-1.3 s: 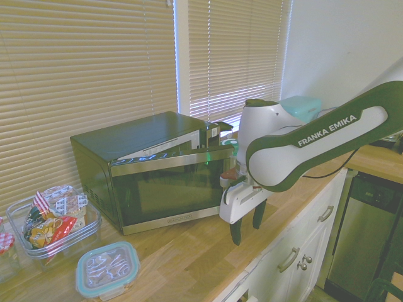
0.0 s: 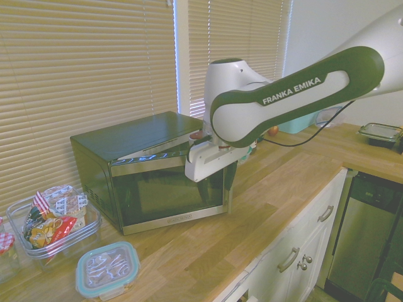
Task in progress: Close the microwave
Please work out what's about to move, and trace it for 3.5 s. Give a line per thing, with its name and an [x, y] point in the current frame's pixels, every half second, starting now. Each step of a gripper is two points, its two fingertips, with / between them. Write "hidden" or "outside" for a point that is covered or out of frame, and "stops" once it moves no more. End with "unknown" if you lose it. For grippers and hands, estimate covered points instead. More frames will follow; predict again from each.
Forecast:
black and silver microwave door: [173, 189] [170, 186] [166, 182] [162, 179] stops
gripper: [226, 187]/[206, 199] [213, 171]/[193, 181] [202, 159]/[182, 168] [196, 154]/[178, 162] [194, 150]/[176, 158] [200, 153]/[182, 161] [218, 167]/[200, 176] [236, 180]/[219, 191]

